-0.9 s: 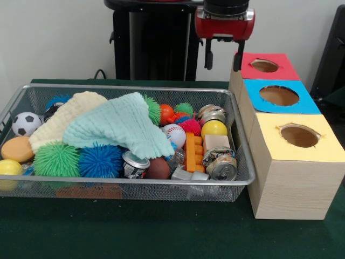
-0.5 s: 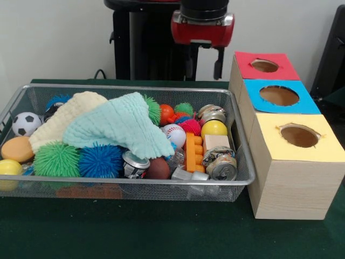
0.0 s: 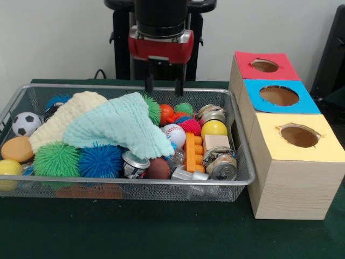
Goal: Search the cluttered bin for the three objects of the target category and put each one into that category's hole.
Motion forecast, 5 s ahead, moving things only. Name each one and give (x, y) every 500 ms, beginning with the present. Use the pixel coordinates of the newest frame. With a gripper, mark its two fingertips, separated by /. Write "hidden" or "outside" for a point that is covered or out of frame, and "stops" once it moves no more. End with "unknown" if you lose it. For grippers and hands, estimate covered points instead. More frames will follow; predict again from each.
gripper: (167, 97)/(146, 95) (143, 113)/(121, 110) (123, 127)/(102, 125) (106, 138)/(85, 136) (95, 140)/(73, 139) (94, 130)/(71, 131) (91, 132)/(67, 134) (84, 136)/(59, 139) (68, 137)/(43, 141) (33, 144)/(33, 144) (33, 146)/(33, 146)

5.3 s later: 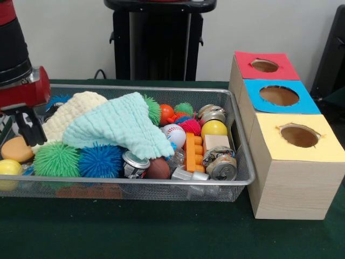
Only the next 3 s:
gripper: (34, 147)/(34, 147) (49, 164)/(49, 164) (83, 194)/(83, 194) (89, 187)/(89, 187) (62, 157)/(62, 157) (33, 132)/(33, 132) (16, 117)/(16, 117)

